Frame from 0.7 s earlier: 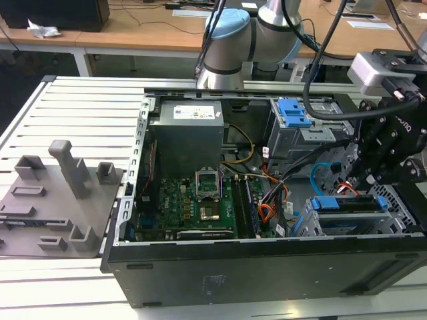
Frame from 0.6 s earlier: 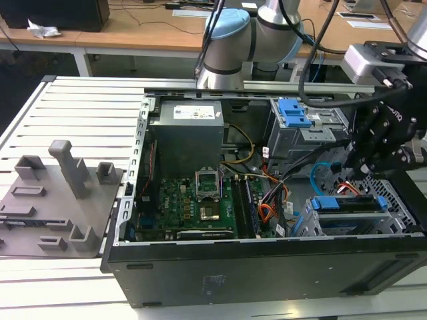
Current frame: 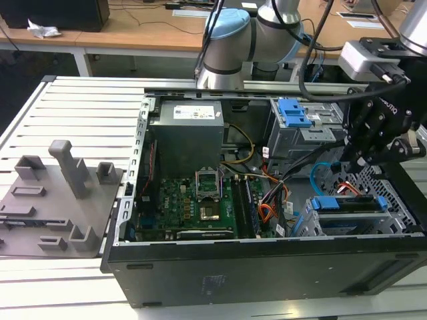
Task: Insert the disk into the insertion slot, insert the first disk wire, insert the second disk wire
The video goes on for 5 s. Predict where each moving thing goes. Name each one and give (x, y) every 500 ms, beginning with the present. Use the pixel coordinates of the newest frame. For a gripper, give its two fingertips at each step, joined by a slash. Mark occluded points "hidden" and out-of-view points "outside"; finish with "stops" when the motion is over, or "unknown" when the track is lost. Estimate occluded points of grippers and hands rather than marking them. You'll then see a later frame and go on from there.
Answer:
blue SATA cable: (320, 173) (320, 173) (320, 173) (319, 173) (320, 174) (322, 179) (324, 180) (326, 181) (328, 181) stops
black robot gripper: (338, 165)/(346, 173) (334, 166)/(341, 173) (329, 168)/(336, 175) (329, 169)/(334, 175) (330, 174)/(334, 179) (332, 185)/(336, 189) (335, 188)/(338, 193) (337, 190)/(341, 195) (339, 192)/(343, 197) (342, 194)/(345, 199) (343, 196)/(347, 201)

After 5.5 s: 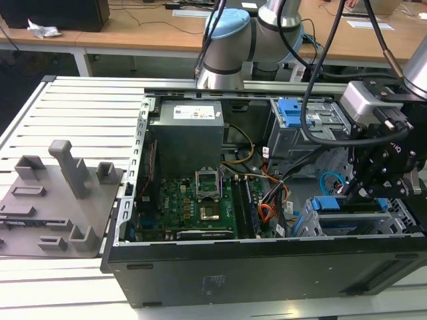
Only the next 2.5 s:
black robot gripper: (342, 197)/(346, 202) (341, 197)/(346, 203) (345, 192)/(351, 198) (353, 183)/(360, 190) (349, 183)/(355, 190) (347, 183)/(353, 189)

